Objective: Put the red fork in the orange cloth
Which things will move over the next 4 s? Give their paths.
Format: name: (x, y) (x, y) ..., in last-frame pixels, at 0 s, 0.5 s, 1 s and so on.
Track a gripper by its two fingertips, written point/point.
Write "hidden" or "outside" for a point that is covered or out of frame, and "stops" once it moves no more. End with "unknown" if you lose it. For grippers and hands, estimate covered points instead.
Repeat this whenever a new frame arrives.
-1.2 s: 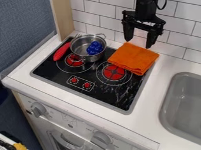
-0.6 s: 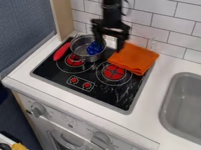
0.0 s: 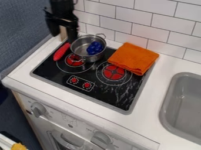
red-handled fork: (65, 48) (65, 48) (65, 48) (66, 48) (61, 43) (75, 27) (115, 43) (134, 56) (134, 60)
black gripper: (55, 36)/(72, 43) (45, 44)/(63, 52) (46, 55)/(64, 61) (52, 57)/(65, 61) (50, 52)/(61, 56) (64, 37)/(76, 39) (104, 53)/(116, 56) (122, 67)/(135, 69) (122, 68)/(137, 71)

